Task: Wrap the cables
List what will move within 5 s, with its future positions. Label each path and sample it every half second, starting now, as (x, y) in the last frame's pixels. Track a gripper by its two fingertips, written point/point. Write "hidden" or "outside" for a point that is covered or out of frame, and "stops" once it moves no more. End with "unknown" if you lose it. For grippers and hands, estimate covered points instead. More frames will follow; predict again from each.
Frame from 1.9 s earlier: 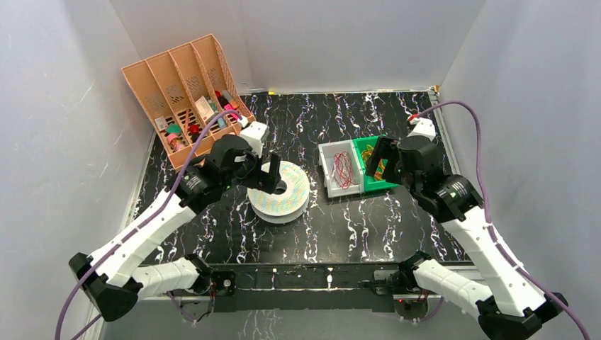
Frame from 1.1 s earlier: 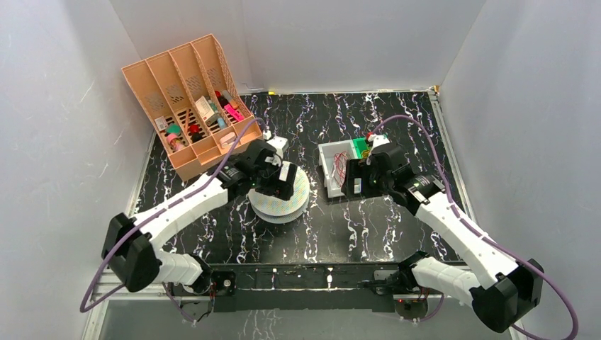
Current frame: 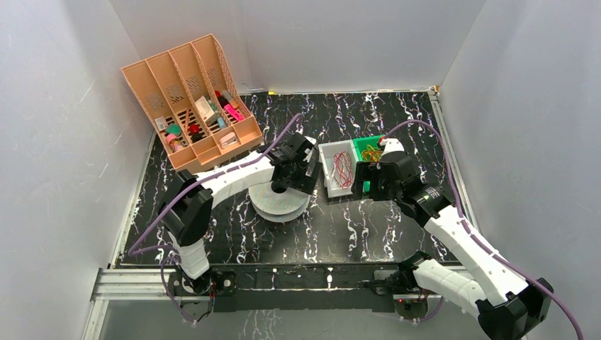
white cable spool: (279, 192) (280, 192) (280, 190) (277, 178) (281, 182) (291, 185) (292, 184) (288, 186) (283, 187) stops
robot's left gripper: (284, 182)/(310, 191) (286, 192)/(310, 203) (287, 191)/(308, 199) (284, 171)/(306, 175) (282, 179)/(297, 171) (292, 179)/(298, 167) (292, 179)/(295, 167) (288, 181)/(291, 170) (285, 182)/(287, 171) (284, 184)/(286, 171) (278, 185)/(282, 171)

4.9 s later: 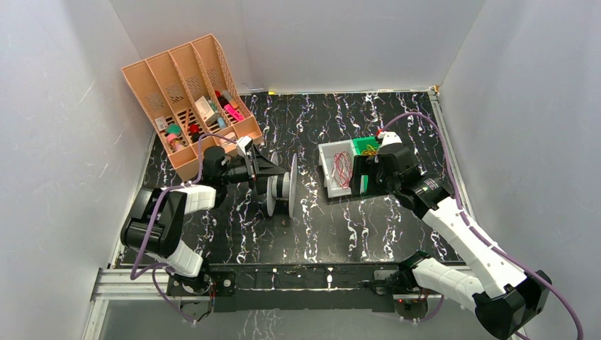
thin red cable: (343, 169) (343, 169) (343, 169) (343, 169) (343, 169) (343, 169) (343, 169) (343, 169) (342, 167) (343, 138) (348, 111)
robot's left gripper: (281, 185)/(284, 171) (274, 184)/(279, 172) (271, 179)/(279, 169) (266, 177)/(277, 169) (259, 172)/(274, 166) (256, 172)/(276, 170) (254, 172)/(278, 173) (252, 169)/(276, 172) (251, 168)/(275, 171) (251, 155)/(275, 160) (255, 141)/(278, 148)
robot's right gripper: (350, 183)/(377, 183) (350, 184)/(376, 183) (350, 180)/(377, 179) (346, 169)/(373, 168) (342, 164)/(363, 167) (345, 173)/(360, 180) (344, 175)/(355, 181) (348, 176)/(348, 176) (348, 152)/(348, 152) (355, 112)/(355, 112) (365, 71)/(365, 71)

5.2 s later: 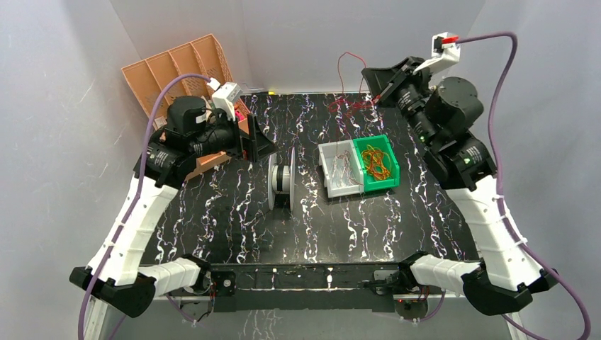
thin red cable: (349, 103) (361, 82) (338, 106) (344, 115) (357, 116) (368, 120) (383, 118) (377, 113) (368, 116) (373, 127) (372, 165)
robot's left gripper: (256, 141)/(278, 147) (260, 139)/(281, 147) (272, 146)/(288, 156) (311, 164)/(318, 180) (339, 174)/(343, 191) (361, 197)/(361, 217) (350, 188)/(355, 211) (342, 182)/(347, 209) (355, 188)/(358, 206) (349, 202)/(350, 203) (339, 215)/(340, 216)
robot's right gripper: (365, 69)/(365, 69) (395, 27)/(395, 27) (371, 49)/(371, 49) (380, 62)/(380, 62) (399, 58)/(399, 58) (409, 57)/(409, 57) (427, 55)/(427, 55) (427, 52)/(427, 52) (414, 49)/(414, 49) (408, 57)/(408, 57) (413, 107)/(413, 107)

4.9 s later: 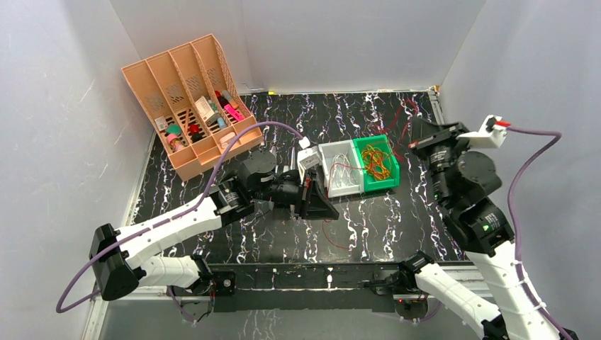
thin red cable: (372, 160) (370, 210) (355, 229) (353, 233) (350, 234) (349, 234) (349, 234) (352, 225) (345, 214) stops
robot's left gripper: (339, 216)/(339, 217) (343, 218)/(343, 219) (340, 214)/(340, 215) (330, 215)/(331, 216) (323, 222)/(323, 223) (322, 223)/(322, 224) (315, 197)/(327, 219) (293, 178)/(312, 202) (306, 187)/(325, 205) (322, 195)/(332, 205) (333, 200)/(336, 202)
robot's right gripper: (413, 116)/(413, 116) (412, 172)/(417, 177) (372, 181)/(390, 185) (344, 196)/(355, 183) (332, 204)/(335, 185) (329, 202)/(330, 201) (336, 201)/(336, 201) (352, 179)/(352, 179) (360, 157)/(360, 157) (361, 156)/(361, 156) (365, 163)/(365, 163)

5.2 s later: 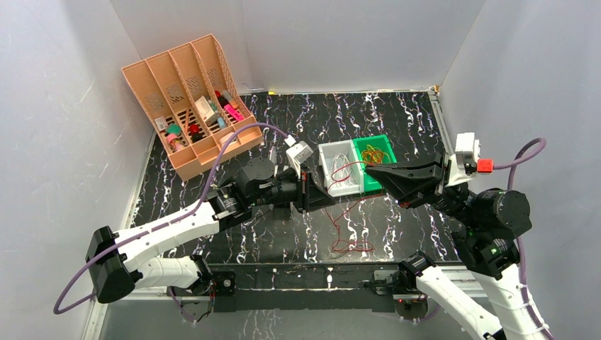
thin red cable: (345, 213) (344, 215) (342, 223) (339, 227) (336, 231) (335, 228) (335, 225) (332, 219) (327, 213) (323, 213) (320, 214)
robot's left gripper: (335, 201)/(336, 202) (330, 202)/(330, 203) (315, 204)/(316, 205) (308, 207)/(309, 209) (311, 207)/(311, 208) (314, 203)/(315, 204) (317, 201)/(318, 202) (304, 188)/(315, 199) (257, 166)/(285, 180) (233, 165)/(267, 175) (221, 160)/(253, 163)
robot's right gripper: (365, 164)/(365, 164) (377, 153)/(377, 153) (374, 173)/(391, 173) (357, 183)/(376, 171) (332, 203)/(338, 192) (326, 208)/(328, 202) (328, 204)/(328, 204) (332, 199)/(332, 199) (325, 177)/(325, 177) (311, 169)/(311, 169) (293, 162)/(293, 162)

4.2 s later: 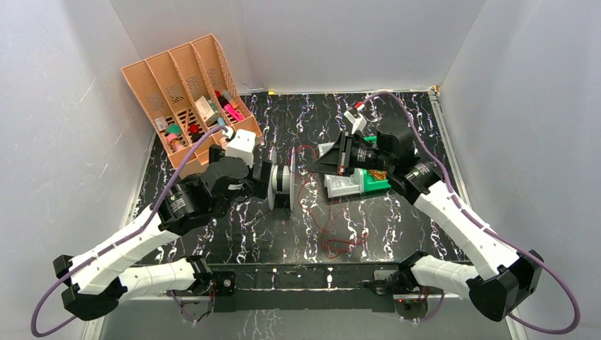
robot's left gripper: (232, 164)/(265, 174) (222, 160)/(253, 163) (235, 171)/(263, 174) (251, 169)/(277, 174) (259, 165)/(282, 169) (262, 166)/(282, 171) (264, 167)/(279, 171) (266, 168)/(279, 171) (271, 167)/(272, 168) (271, 170)/(272, 170) (269, 178)/(270, 179)
robot's right gripper: (308, 168)/(308, 168) (292, 161)/(292, 161) (289, 166)/(289, 166) (288, 165)/(288, 165) (288, 169)/(288, 169) (290, 168)/(290, 168) (290, 166)/(290, 166) (289, 166)/(289, 166) (289, 168)/(289, 168) (293, 173)/(293, 173) (307, 166)/(307, 166)

